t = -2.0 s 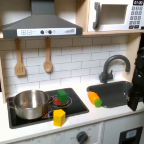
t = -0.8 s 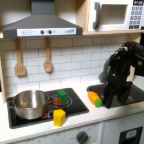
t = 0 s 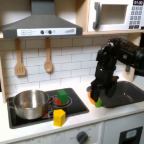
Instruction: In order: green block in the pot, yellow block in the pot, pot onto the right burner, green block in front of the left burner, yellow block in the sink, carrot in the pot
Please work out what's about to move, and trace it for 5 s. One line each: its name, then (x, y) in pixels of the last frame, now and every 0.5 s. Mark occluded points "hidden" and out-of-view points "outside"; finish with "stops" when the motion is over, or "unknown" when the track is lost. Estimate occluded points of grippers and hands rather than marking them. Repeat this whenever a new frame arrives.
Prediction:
gripper: (102, 96) (93, 92) (84, 89) (78, 88) (73, 87) (70, 85) (67, 83) (66, 83) (64, 84) (63, 88) (62, 94)

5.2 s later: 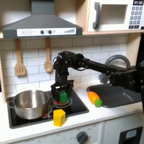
green block: (62, 97) (62, 97) (62, 97) (63, 96) (64, 95) (65, 90) (63, 87) (61, 85) (59, 82) (49, 82) (44, 83)
gripper: (62, 96) (62, 97) (62, 99) (62, 99) (63, 97) (64, 91) (65, 87) (62, 85) (57, 84) (47, 83) (40, 84)

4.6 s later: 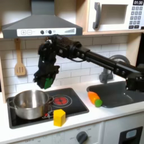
green block: (47, 82) (43, 84) (40, 85) (36, 86) (32, 93) (27, 100) (24, 105) stops
gripper: (45, 83) (39, 85) (36, 88) (34, 88) (33, 88) (34, 88) (44, 86) (56, 82) (63, 82) (71, 86) (72, 89)

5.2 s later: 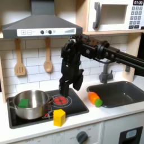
gripper: (71, 90) (69, 95) (68, 100) (66, 101) (62, 102) (62, 103) (63, 107) (62, 109) (61, 111) (60, 113) (60, 114)

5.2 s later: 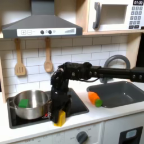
yellow block: (59, 118) (59, 118) (60, 118) (61, 116) (62, 111) (62, 104) (60, 98) (55, 92) (49, 90) (44, 90) (40, 92)
gripper: (60, 116) (60, 117) (61, 117) (62, 117) (63, 111) (62, 103) (60, 97) (55, 91) (48, 89) (44, 89) (39, 90)

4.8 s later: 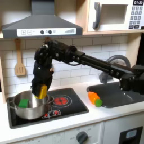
yellow block: (41, 91) (38, 93) (34, 103) stops
gripper: (41, 90) (37, 91) (38, 93) (41, 94) (43, 93) (47, 92) (47, 92) (46, 94) (46, 97) (45, 98) (44, 99)

